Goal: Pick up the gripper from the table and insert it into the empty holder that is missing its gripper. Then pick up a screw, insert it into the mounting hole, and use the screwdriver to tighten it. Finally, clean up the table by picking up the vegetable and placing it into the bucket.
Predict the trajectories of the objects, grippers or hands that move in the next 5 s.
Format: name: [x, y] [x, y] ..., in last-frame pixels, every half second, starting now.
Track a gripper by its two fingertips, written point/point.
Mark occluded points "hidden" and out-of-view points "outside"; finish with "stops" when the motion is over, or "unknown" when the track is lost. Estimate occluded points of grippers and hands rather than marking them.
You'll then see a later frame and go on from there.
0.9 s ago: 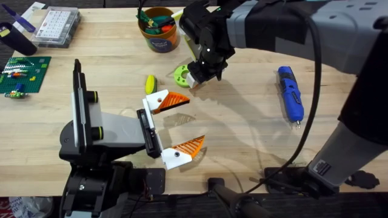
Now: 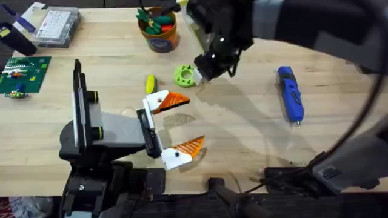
right gripper: [199, 85]/[202, 84] [195, 81]/[198, 78] [191, 77]/[194, 73] [186, 72]/[189, 68] [187, 74]/[190, 71] [188, 74]/[190, 71] [188, 74]/[190, 72] [189, 72]/[191, 70] [190, 69]/[192, 67] [191, 66]/[193, 64] [190, 57]/[192, 55]

